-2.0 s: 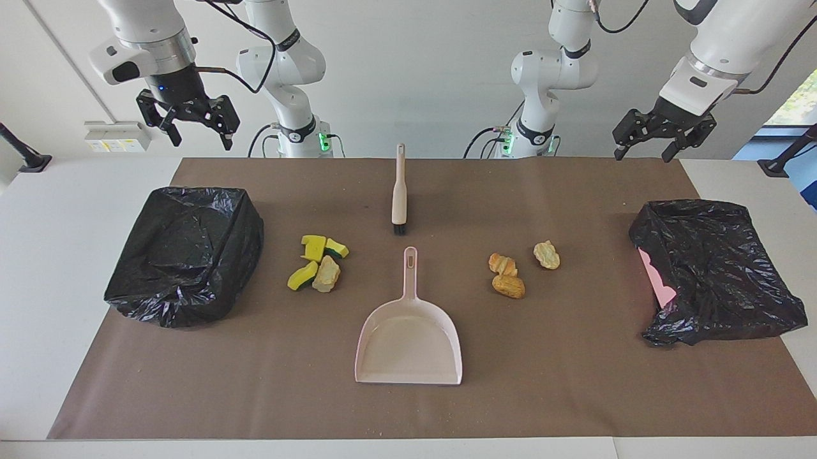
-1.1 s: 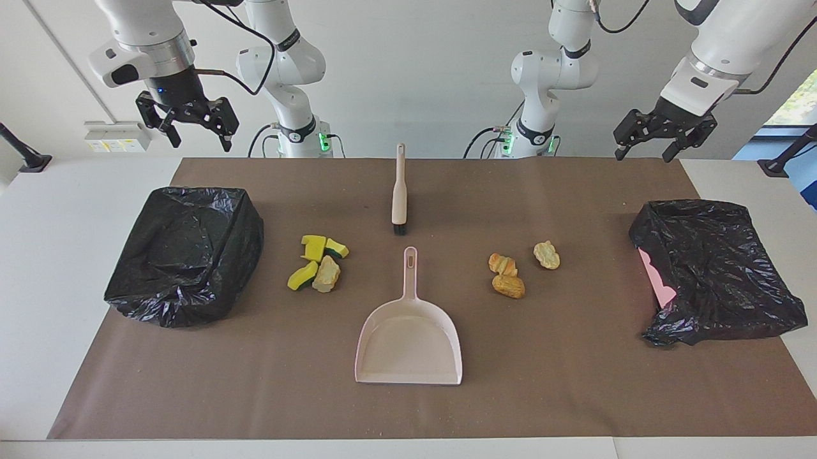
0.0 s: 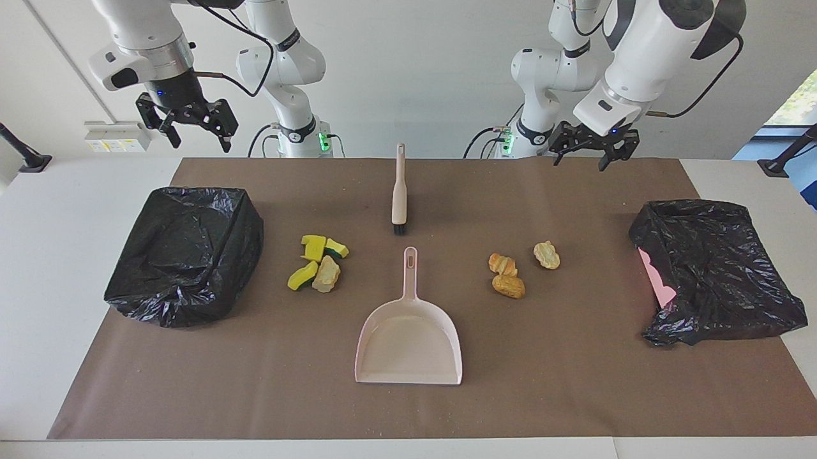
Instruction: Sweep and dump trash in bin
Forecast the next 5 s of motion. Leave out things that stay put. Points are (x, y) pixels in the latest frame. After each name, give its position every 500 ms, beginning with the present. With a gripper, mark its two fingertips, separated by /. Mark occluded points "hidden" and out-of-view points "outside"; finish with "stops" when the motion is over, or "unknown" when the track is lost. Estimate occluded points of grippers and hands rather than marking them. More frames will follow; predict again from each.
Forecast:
pink hand brush: (400, 194) (400, 194) (400, 194) (400, 194) (400, 194) (400, 194) (400, 194) (400, 194) (396, 195) (433, 193) (504, 201)
robot's left gripper: (557, 163)/(599, 167) (488, 159)/(526, 164) (438, 157)/(472, 161) (404, 164)/(435, 168) (393, 163)/(423, 167) (383, 164)/(412, 168) (391, 164)/(408, 166) (392, 164)/(407, 166) (396, 165)/(404, 166) (428, 154)/(437, 154) (489, 156)/(498, 155)
robot's right gripper: (180, 145)/(226, 149) (180, 145)/(226, 149) (180, 145)/(226, 149) (179, 145)/(226, 149) (179, 145)/(226, 149) (179, 145)/(226, 149) (179, 145)/(226, 149) (179, 145)/(226, 149) (179, 145)/(226, 149) (179, 145)/(226, 149) (196, 146)/(243, 148)

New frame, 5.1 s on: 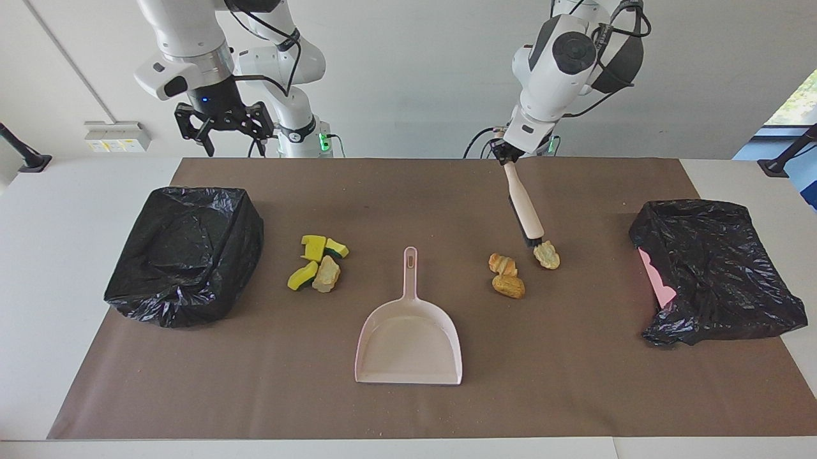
pink hand brush: (523, 204) (566, 207) (550, 210) (527, 211) (518, 209) (545, 213) (554, 233) (547, 252) (537, 266) (473, 248) (451, 237)
pink dustpan: (408, 337) (408, 337) (408, 337) (410, 337) (410, 336) (409, 288) (423, 260) (430, 258) stops
small striped croissant: (503, 265) (503, 265) (503, 265) (503, 265) (503, 265) (503, 265) (503, 265) (502, 265) (499, 264) (446, 247) (423, 246)
golden brown bread roll: (508, 286) (508, 286) (508, 286) (508, 286) (508, 286) (508, 286) (508, 286) (508, 286) (508, 286) (450, 270) (425, 270)
pale pastry piece: (546, 255) (546, 255) (546, 255) (542, 256) (536, 255) (535, 254) (535, 254) (529, 254) (519, 255) (464, 244) (436, 237)
robot's left gripper: (502, 163)/(512, 161) (541, 174)/(549, 170) (529, 188)/(536, 184) (492, 187)/(499, 183) (490, 185)/(497, 181) (525, 191)/(532, 186) (527, 204)/(533, 200) (531, 231)/(539, 229) (527, 231)/(536, 231) (469, 216)/(477, 217) (437, 199)/(446, 200)
robot's right gripper: (215, 155)/(262, 154) (344, 239)/(385, 236) (387, 282)/(424, 281) (393, 286)/(418, 285) (391, 291)/(403, 287) (361, 253)/(369, 244) (379, 242)/(383, 232) (387, 245)/(390, 235) stops

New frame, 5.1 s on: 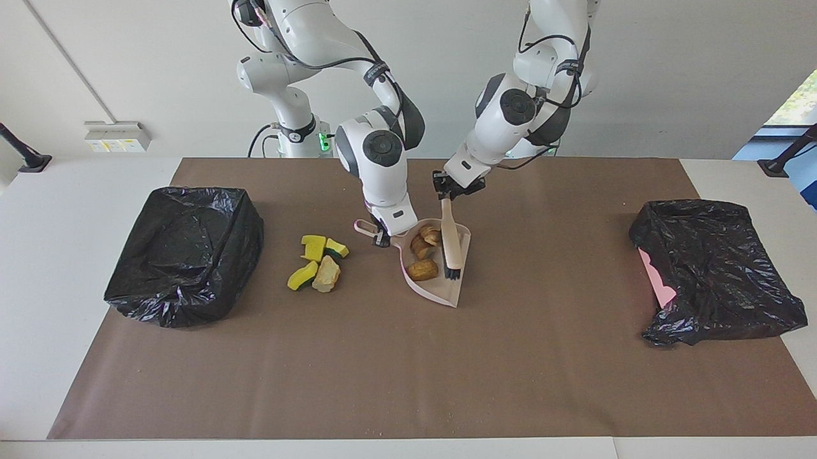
pink hand brush: (449, 236) (474, 209) (481, 195) (492, 213) (470, 223) (461, 206) (456, 190) (448, 183) (431, 180) (425, 182) (421, 182)
pink dustpan: (430, 258) (429, 258) (426, 260) (426, 259) (426, 259) (425, 260) (415, 259) (336, 245) (234, 225) (155, 215) (131, 213)
small striped croissant: (421, 246) (421, 248) (417, 250) (417, 249) (417, 249) (416, 249) (407, 248) (331, 233) (234, 212) (160, 204) (147, 205)
golden brown bread roll: (423, 270) (421, 271) (416, 273) (417, 273) (417, 273) (416, 273) (405, 272) (321, 257) (214, 235) (137, 226) (151, 228)
pale pastry piece: (433, 236) (466, 249) (481, 255) (478, 255) (464, 255) (452, 254) (434, 253) (357, 239) (258, 220) (186, 214) (173, 208)
robot's left gripper: (440, 198)/(449, 199) (462, 169)/(471, 168) (458, 155)/(466, 153) (486, 187)/(494, 186) (450, 188)/(459, 189) (438, 178)/(446, 180) (448, 155)/(457, 155) (423, 144)/(431, 142) (412, 147)/(420, 146) (418, 155)/(426, 155) (417, 157)/(428, 157)
robot's right gripper: (386, 245)/(390, 235) (385, 245)/(388, 236) (381, 247)/(385, 237) (381, 247)/(385, 237) (381, 247)/(385, 237) (381, 247)/(385, 237) (372, 248)/(376, 238) (297, 223)/(304, 212) (180, 194)/(190, 184) (93, 182)/(105, 173) (65, 192)/(72, 181)

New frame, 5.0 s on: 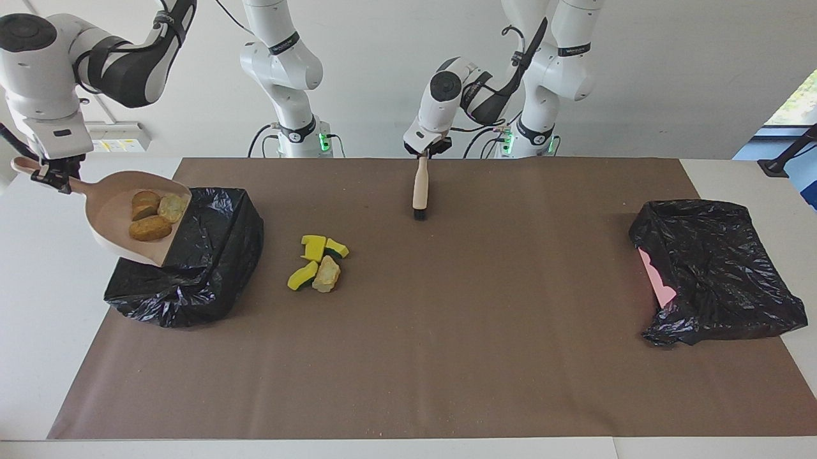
pink dustpan: (131, 213) (128, 217) (113, 214) (147, 207) (235, 227) (329, 246) (394, 278) (426, 302) (435, 309) stops
small striped croissant: (146, 205) (206, 217) (207, 217) (207, 217) hidden (207, 217) stops
golden brown bread roll: (149, 228) (209, 238) (209, 238) (209, 238) hidden (209, 238) stops
pale pastry piece: (172, 208) (187, 215) (188, 215) hidden hidden (188, 215) stops
robot's left gripper: (417, 157)/(428, 157) (411, 155)/(432, 155) (442, 155)/(476, 157) (504, 153)/(543, 156) (564, 165)/(609, 166) (591, 168)/(635, 168) (596, 165)/(639, 164) stops
robot's right gripper: (65, 191)/(73, 181) (62, 204)/(65, 193) (46, 197)/(49, 186) (77, 175)/(85, 164) (192, 180)/(205, 172) (310, 194)/(323, 190) (387, 225)/(400, 224) (424, 255)/(436, 254) (424, 259)/(436, 258) (418, 257)/(442, 255) (395, 233)/(432, 228)

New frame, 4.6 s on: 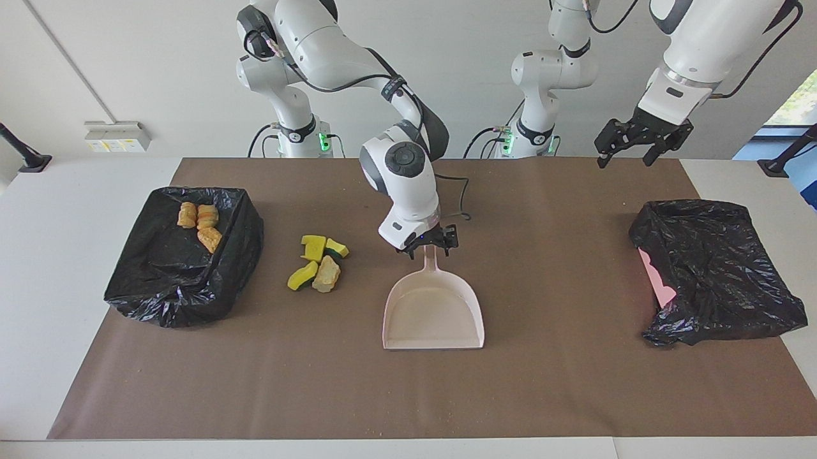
pink hand brush: hidden hidden (421, 181) (421, 181) (421, 181) (421, 181) (421, 181) (417, 177) (388, 170) (317, 176) (279, 225)
pink dustpan: (433, 306) (433, 306) (433, 306) (433, 306) (433, 306) (433, 306) (431, 307) (429, 307) (433, 292) (425, 265) (424, 250)
robot's left gripper: (604, 165)/(646, 162) (594, 170)/(636, 168) (525, 203)/(565, 204) (452, 244)/(488, 249) (419, 247)/(453, 253) (411, 250)/(443, 254) (425, 256)/(437, 258) (439, 255)/(450, 259) (473, 254)/(480, 262) (475, 248)/(478, 258) (470, 234)/(471, 243)
robot's right gripper: (414, 257)/(445, 254) (386, 210)/(424, 206) (392, 155)/(428, 152) (402, 149)/(433, 148) (409, 153)/(438, 153) (411, 158)/(434, 158) (419, 159)/(427, 159) (412, 152)/(420, 152) (392, 145)/(400, 145) (310, 142)/(319, 141) (268, 198)/(278, 198)

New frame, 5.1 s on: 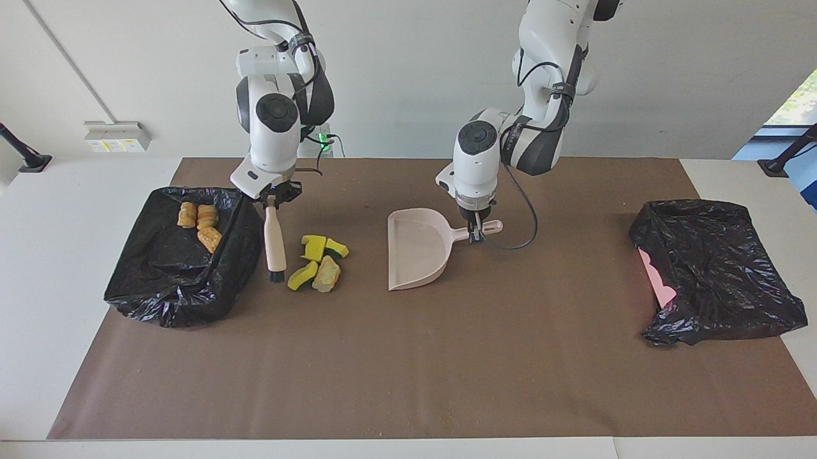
pink hand brush: (273, 240) (287, 256) (326, 253) (354, 250) (332, 256) (357, 251) (385, 238) (364, 220) (366, 228) (397, 220) (382, 205)
notched yellow sponge piece: (313, 246) (313, 246) (341, 243) (371, 238) (375, 239) (380, 238) (396, 238) (385, 239) (392, 244) (424, 232) (424, 231)
yellow and green sponge piece: (336, 250) (336, 250) (359, 243) (389, 230) (394, 226) (398, 223) (400, 221) (401, 220) (402, 219) (419, 219) (420, 222)
long yellow sponge piece: (303, 275) (305, 273) (343, 268) (370, 265) (349, 282) (370, 281) (404, 265) (390, 254) (384, 255) (415, 246) (414, 248)
beige foam chunk: (325, 274) (325, 274) (358, 270) (381, 266) (365, 277) (385, 274) (419, 264) (424, 261) (424, 261) (433, 259) (434, 259)
robot's left gripper: (473, 233)/(474, 243) (477, 233)/(480, 247) (478, 235)/(480, 246) (479, 235)/(480, 245) (479, 235)/(481, 244) (483, 226)/(485, 236) stops
robot's right gripper: (266, 207)/(276, 207) (277, 224)/(286, 223) (318, 221)/(327, 220) (349, 219)/(359, 217) (314, 223)/(324, 222) (343, 224)/(352, 222) (381, 208)/(390, 205) (346, 183)/(356, 180) (351, 198)/(360, 196) (390, 189)/(398, 187) (371, 172)/(379, 170)

